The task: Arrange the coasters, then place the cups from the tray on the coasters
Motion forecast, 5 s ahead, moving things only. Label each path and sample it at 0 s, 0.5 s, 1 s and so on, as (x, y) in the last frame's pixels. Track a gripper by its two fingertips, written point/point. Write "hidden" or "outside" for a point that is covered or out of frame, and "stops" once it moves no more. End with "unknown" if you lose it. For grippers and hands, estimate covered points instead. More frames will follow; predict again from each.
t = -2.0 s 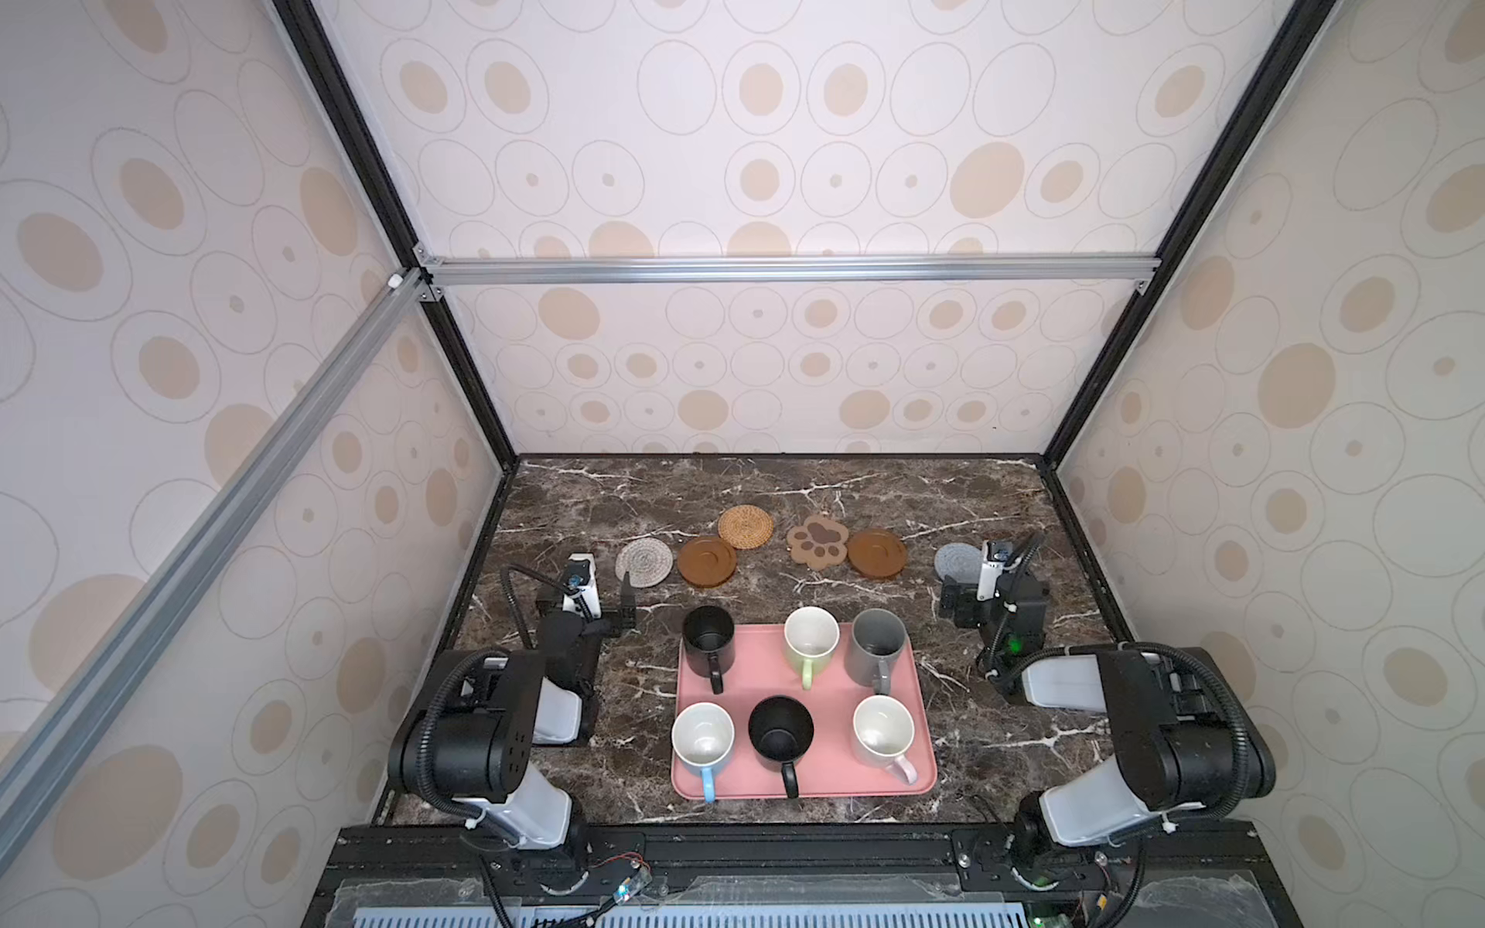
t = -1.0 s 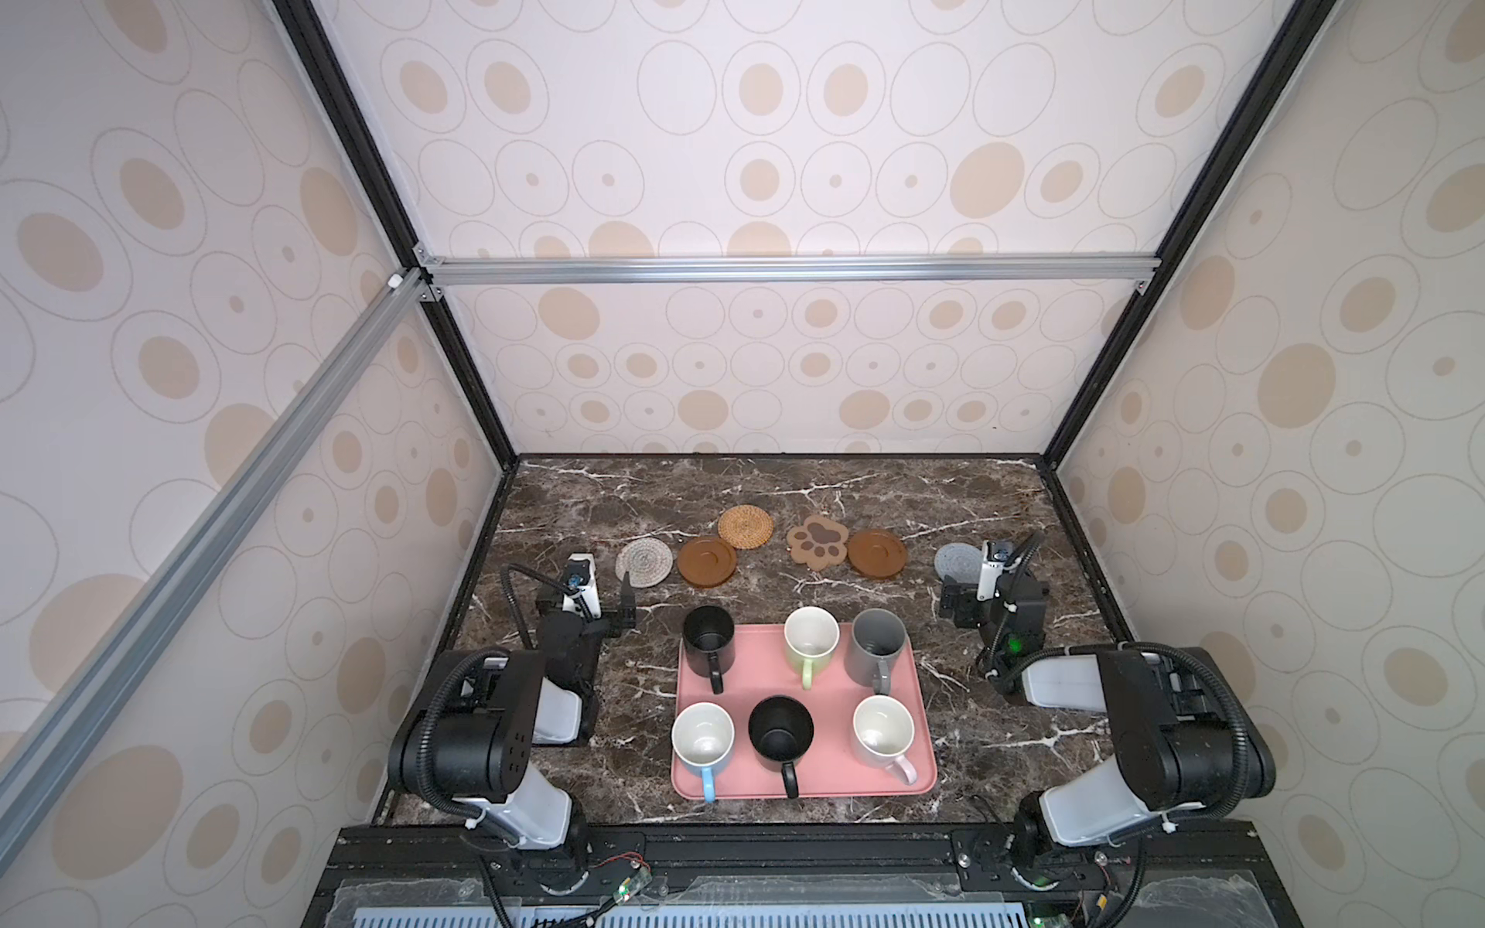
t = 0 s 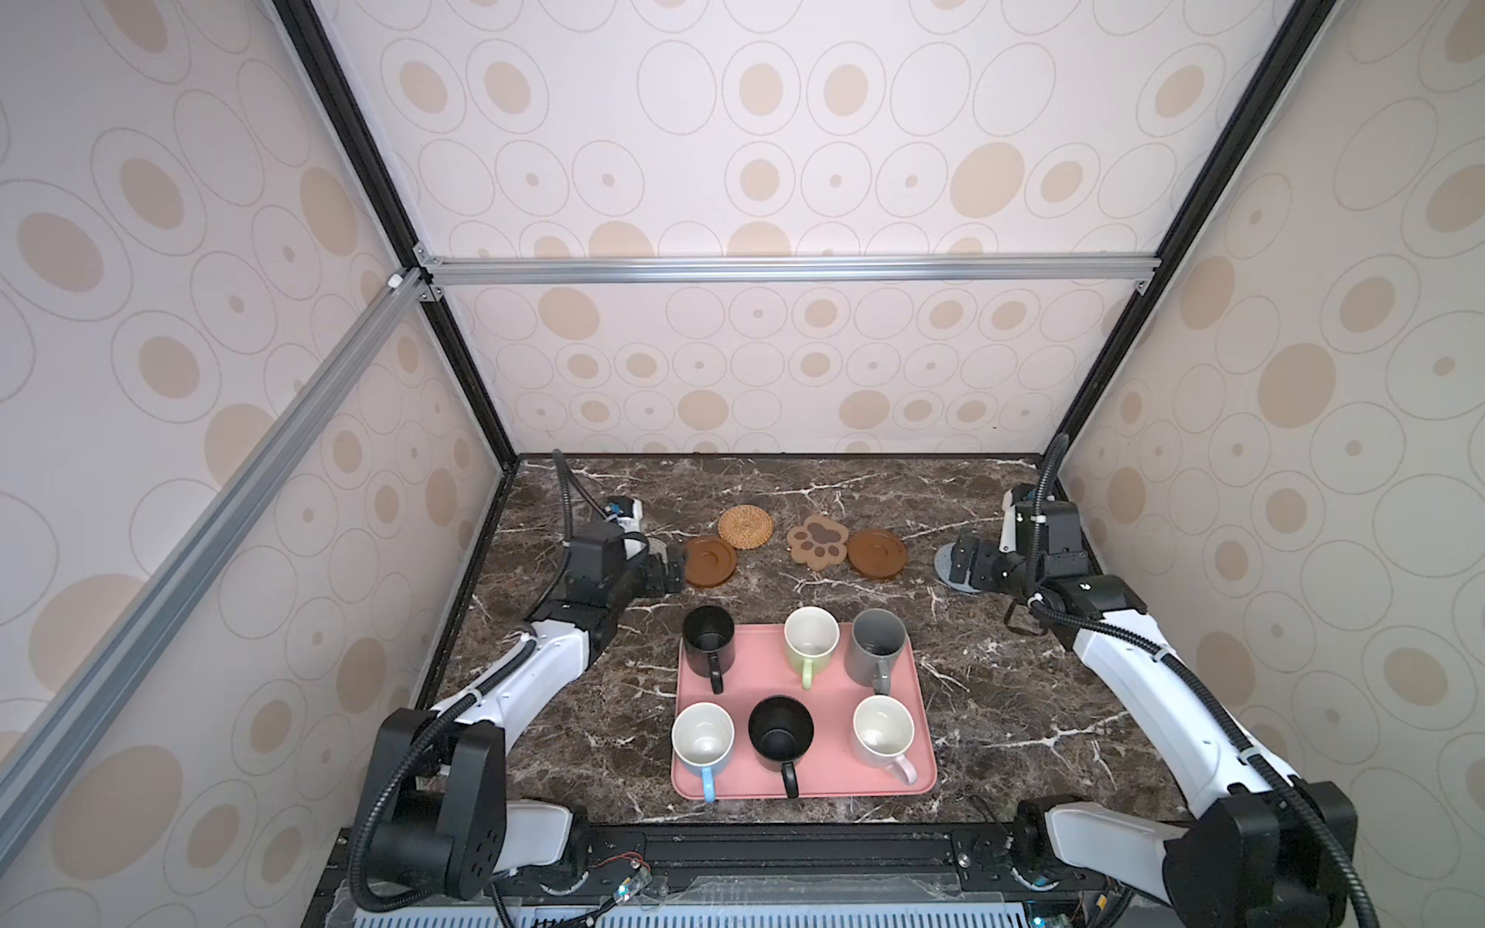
tan woven round coaster: (745, 527) (745, 527) hidden (745, 527) hidden (733, 517) (728, 512) (726, 510) (726, 510) (719, 507) hidden
robot's left gripper: (631, 553)/(686, 552) (706, 549)/(756, 555) (743, 535)/(790, 542) (755, 518)/(800, 524) (735, 510)/(781, 515) (728, 505)/(774, 509) (725, 499)/(771, 502) (749, 494)/(795, 498) (740, 509)/(785, 512) (730, 503)/(776, 505) (703, 484)/(756, 483)
robot's right gripper: (954, 551)/(1016, 562) (929, 587)/(984, 603) (923, 591)/(974, 611) (923, 602)/(975, 622) (928, 605)/(982, 626) (934, 601)/(989, 623) (936, 585)/(992, 605) (928, 580)/(983, 601) (927, 585)/(982, 606) (917, 583)/(969, 604) (898, 574)/(948, 596)

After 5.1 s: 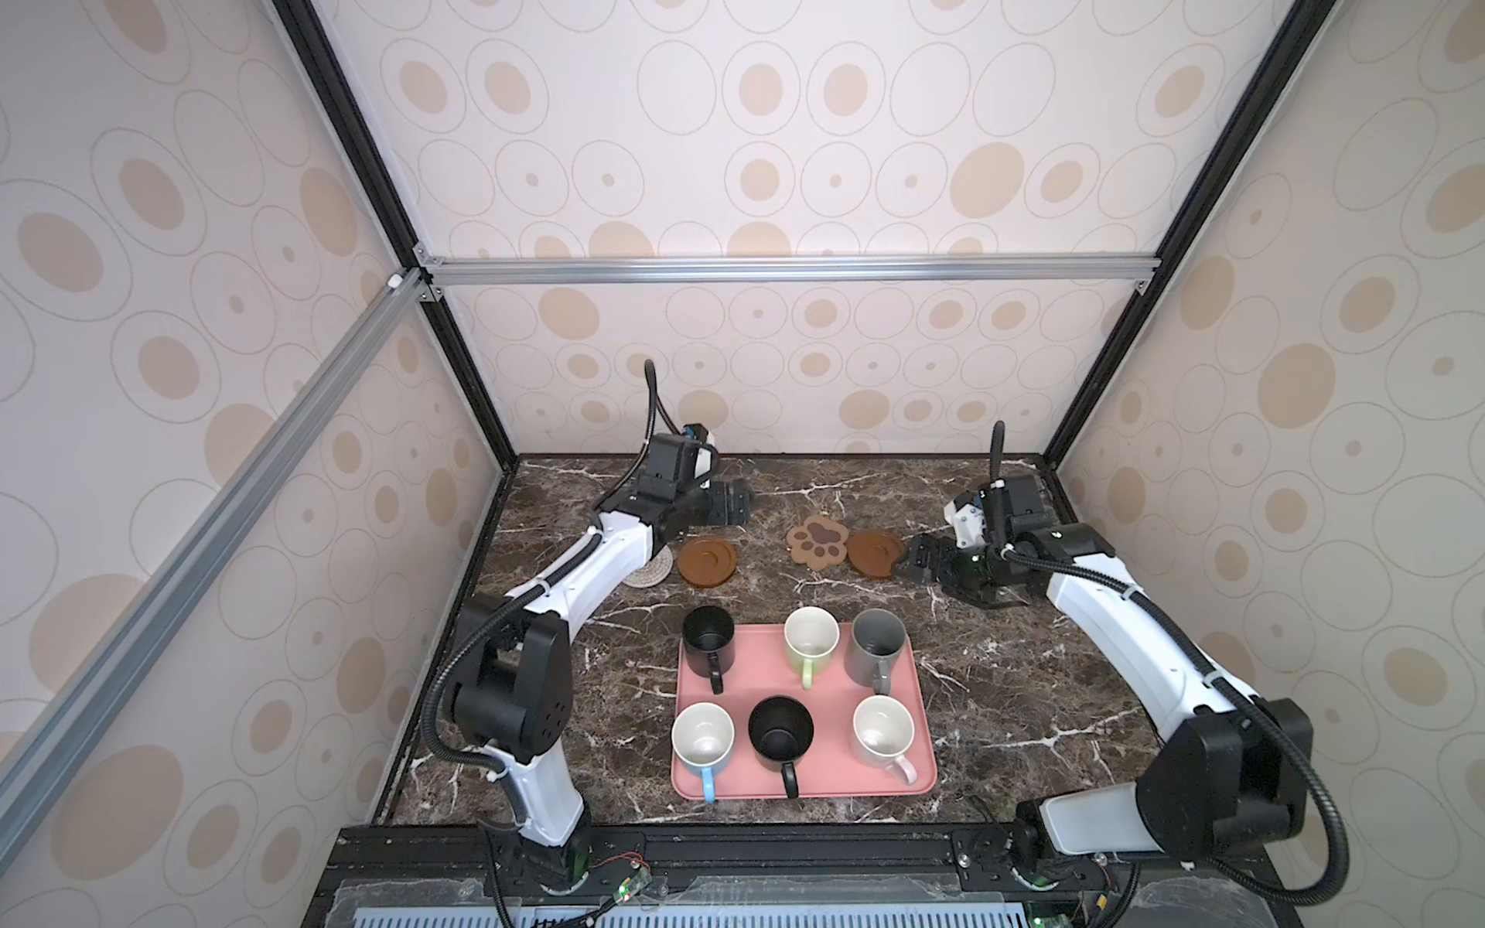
paw-shaped coaster: (817, 541) (817, 541) (817, 541) (814, 544) (813, 543) (810, 539) (798, 524) (794, 516) stops
robot's left gripper: (700, 497)/(752, 497) (680, 531)/(732, 527) (663, 554)/(716, 547) stops
robot's right gripper: (892, 569)/(941, 590) (830, 533)/(872, 556) (808, 525)/(842, 559) (797, 520)/(826, 559) (797, 530)/(828, 569) (791, 526)/(820, 564) (775, 508)/(805, 543) (768, 508)/(799, 539) (779, 511)/(812, 539) (804, 482)/(836, 511) (802, 493)/(833, 522)

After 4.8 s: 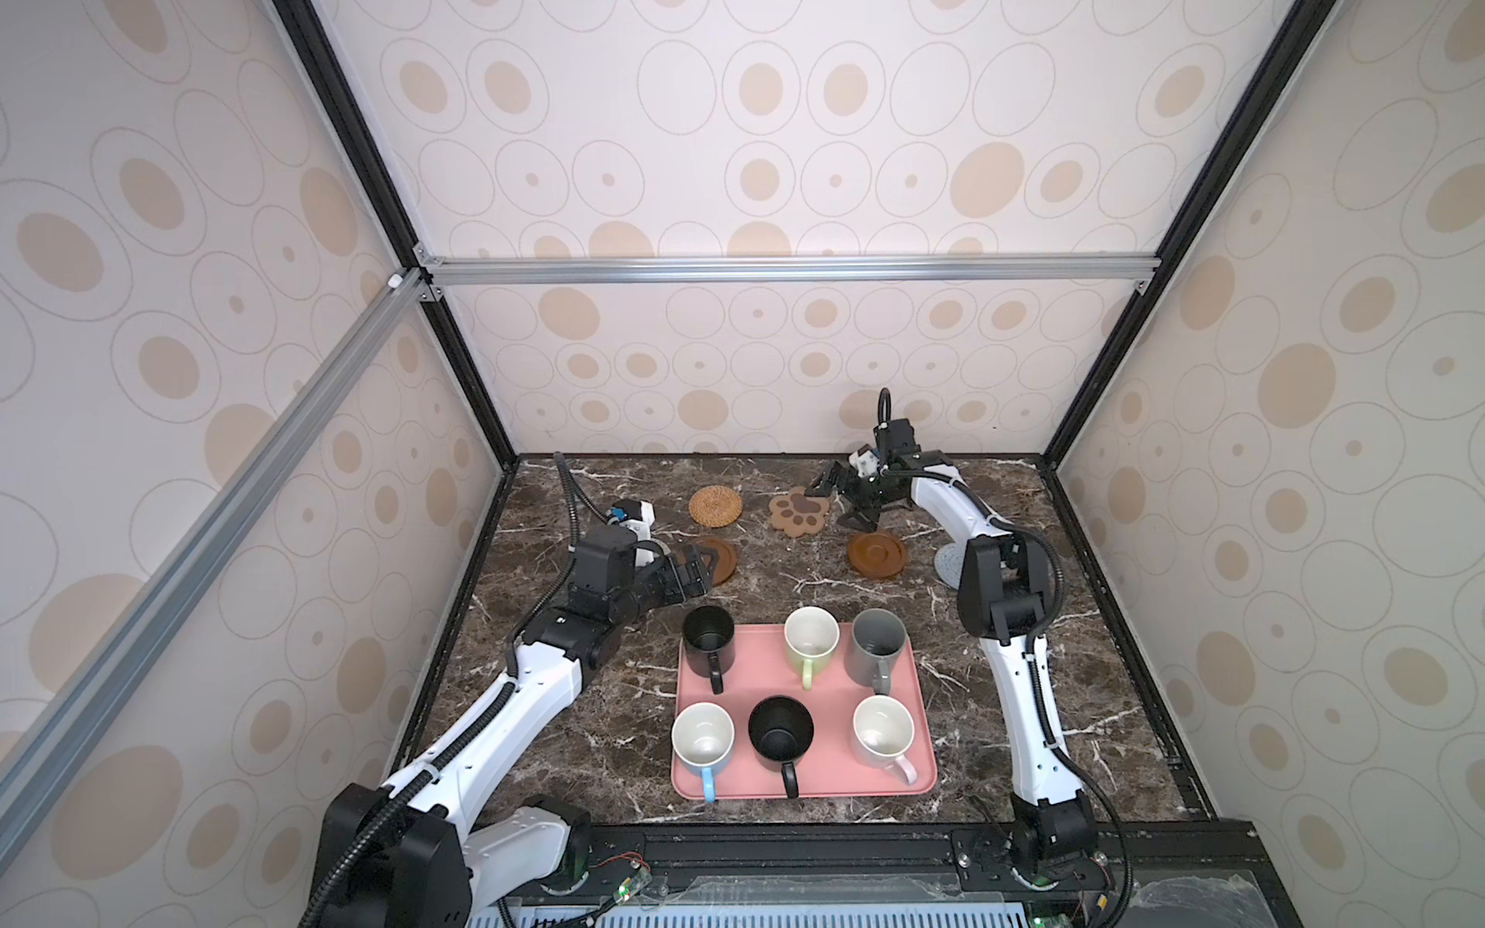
brown wooden round coaster: (875, 552) (875, 552) (875, 552) (875, 552) (875, 552) (875, 552) (875, 551) (872, 547) (858, 536) stops
robot's right gripper: (803, 493)/(835, 522) (799, 490)/(828, 520) (791, 485)/(817, 516) (780, 484)/(805, 515) (797, 479)/(824, 510) (861, 490)/(892, 521) (865, 547)/(895, 582) (865, 534)/(889, 572) (854, 519)/(873, 559) (839, 521)/(858, 560) (827, 515)/(845, 555)

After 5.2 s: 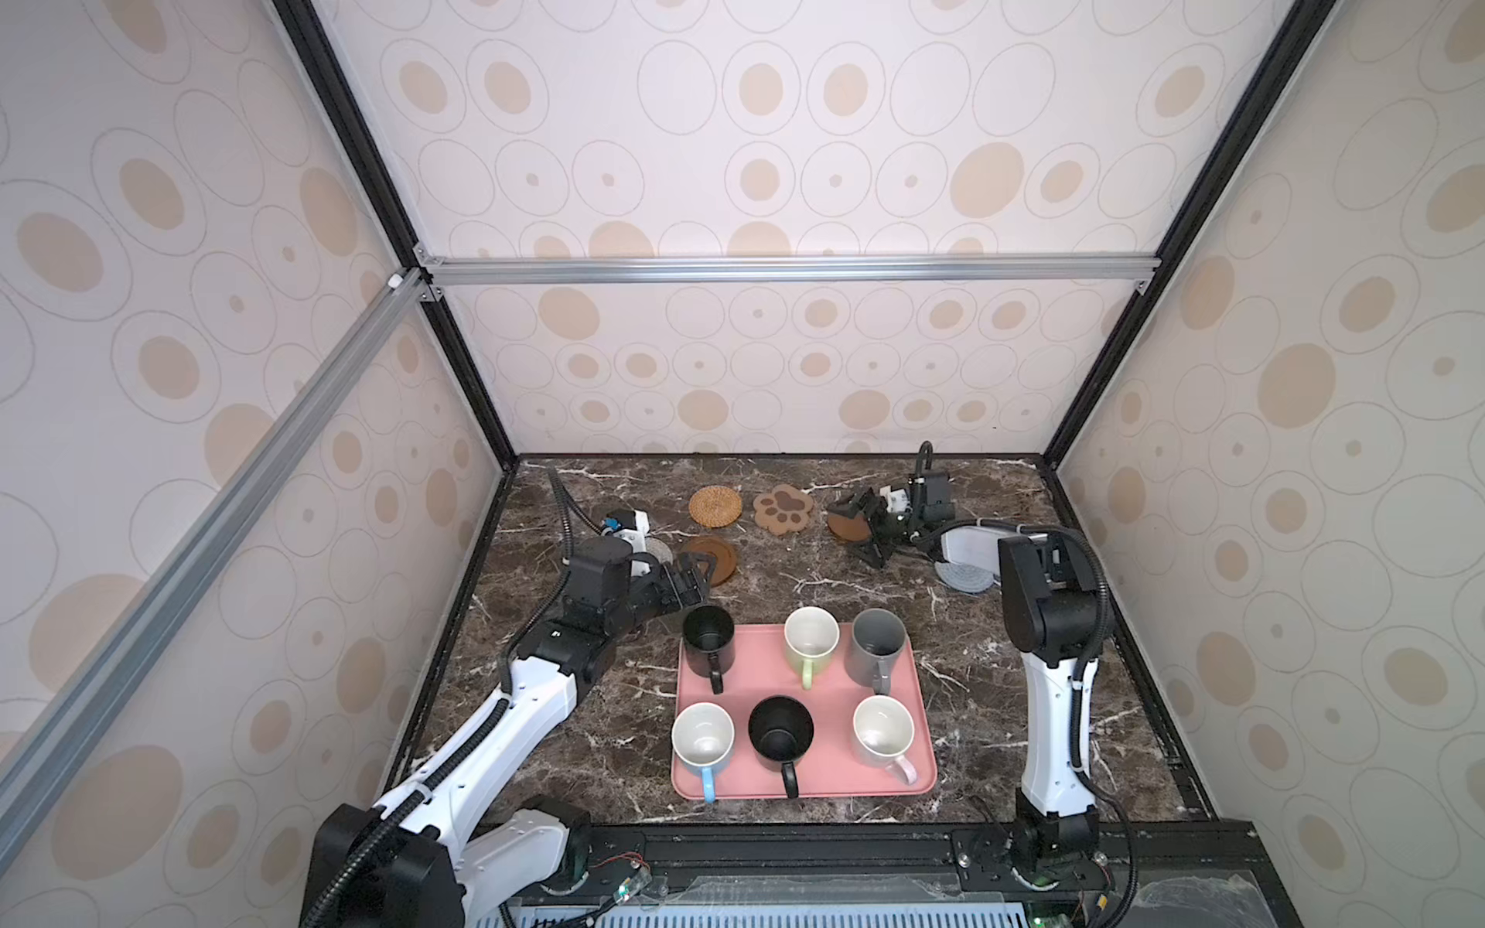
robot's right gripper: (826, 508)/(843, 548) (825, 505)/(843, 544) (835, 519)/(859, 556) (861, 507)/(884, 546) (859, 500)/(881, 538) (858, 495)/(878, 533) (858, 492)/(877, 530) (858, 492)/(877, 529) (879, 472)/(908, 506) (902, 519)/(940, 544) (922, 535)/(967, 555)

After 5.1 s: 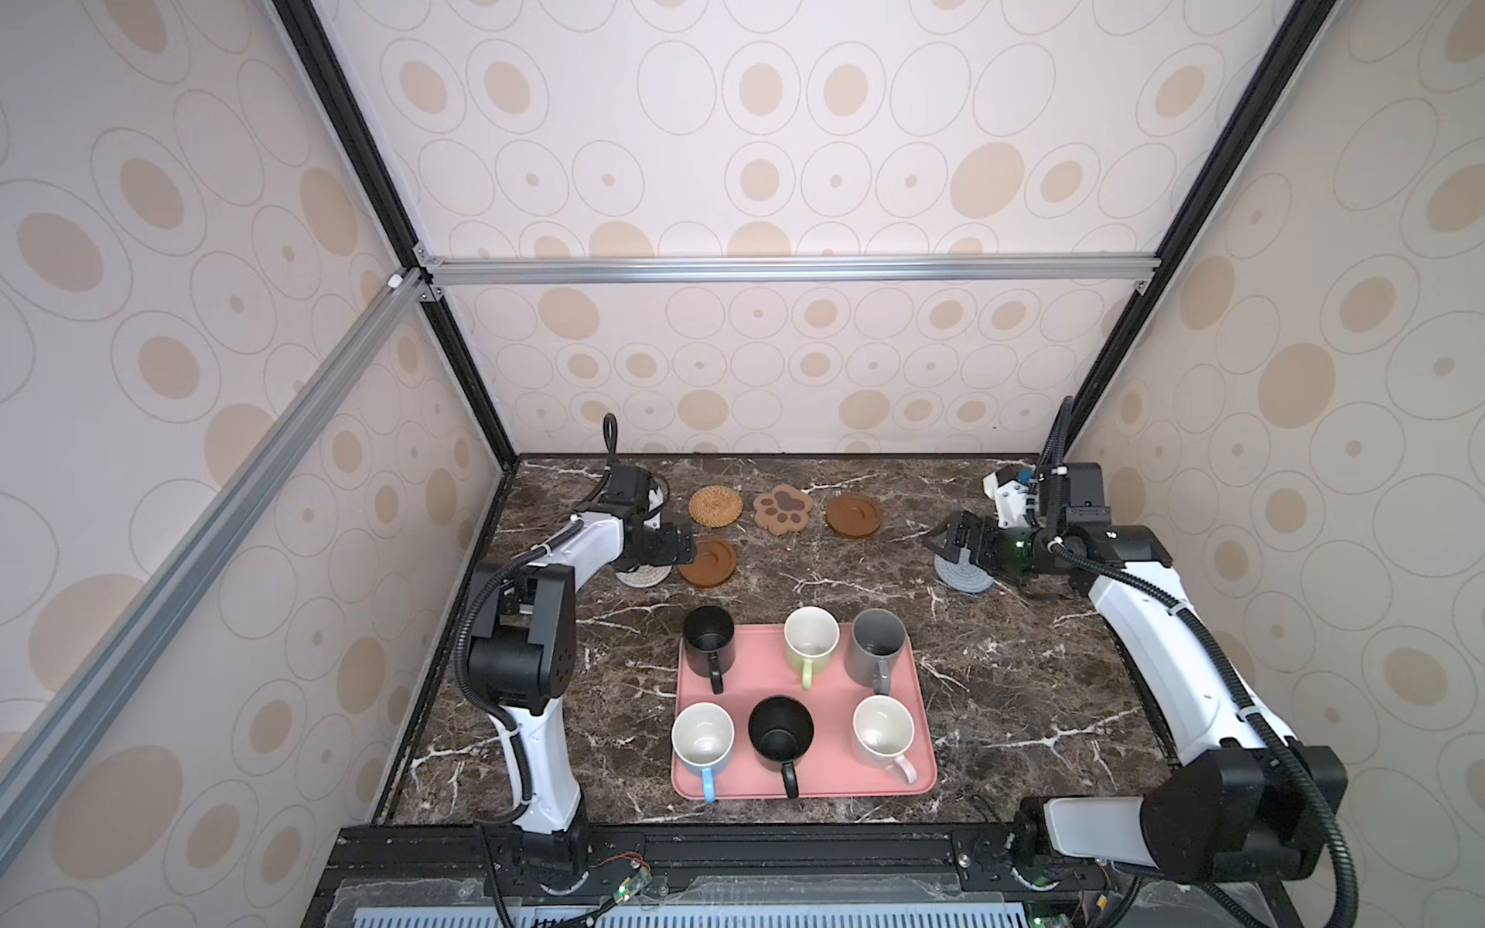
brown wooden round coaster: (708, 561) (708, 561) (709, 562) (720, 565) (745, 568) (756, 570) (766, 571) stops
white woven round coaster: (643, 561) (643, 561) (645, 561) (662, 561) (687, 561) (697, 563) stops
robot's left gripper: (645, 557)/(694, 551) (649, 560)/(699, 559) (651, 560)/(700, 564) (672, 560)/(715, 567) (697, 560)/(740, 566) (716, 560)/(759, 565) (716, 561)/(761, 565) (729, 553)/(773, 555) (744, 562)/(788, 565) (743, 577)/(786, 579) (746, 576)/(789, 579)

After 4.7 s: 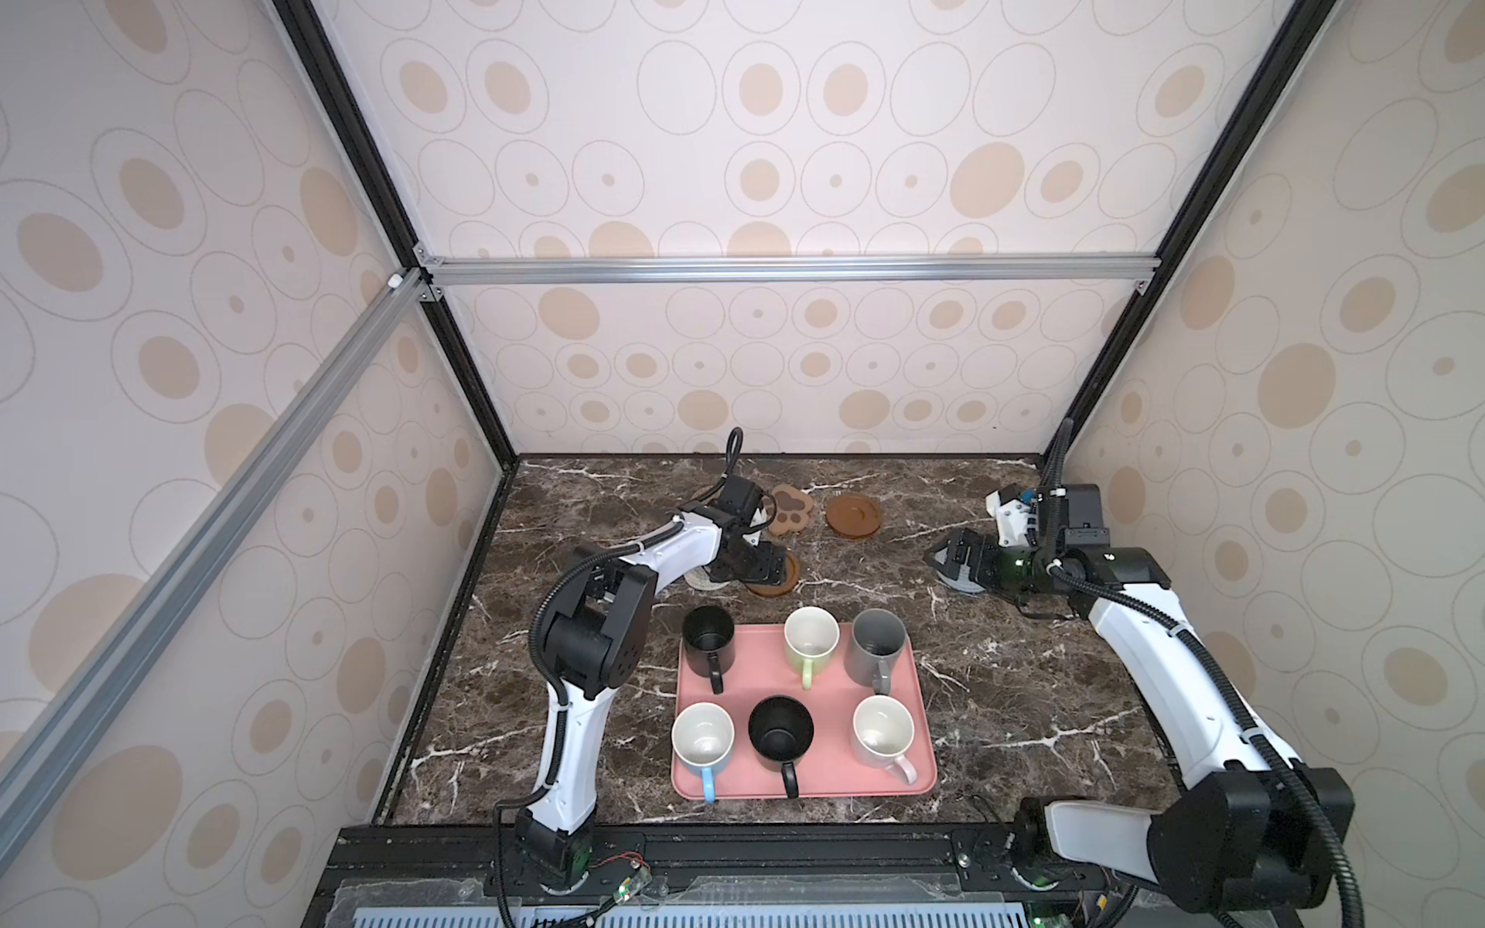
robot's left gripper: (744, 576)/(787, 578) (749, 575)/(792, 577) (754, 568)/(796, 570) (730, 533)/(775, 534) (710, 559)/(754, 557) (708, 560)/(751, 557) (708, 558)/(751, 555) (712, 561)/(754, 558) (718, 563)/(761, 560) (716, 554)/(761, 552) (701, 541)/(749, 536)

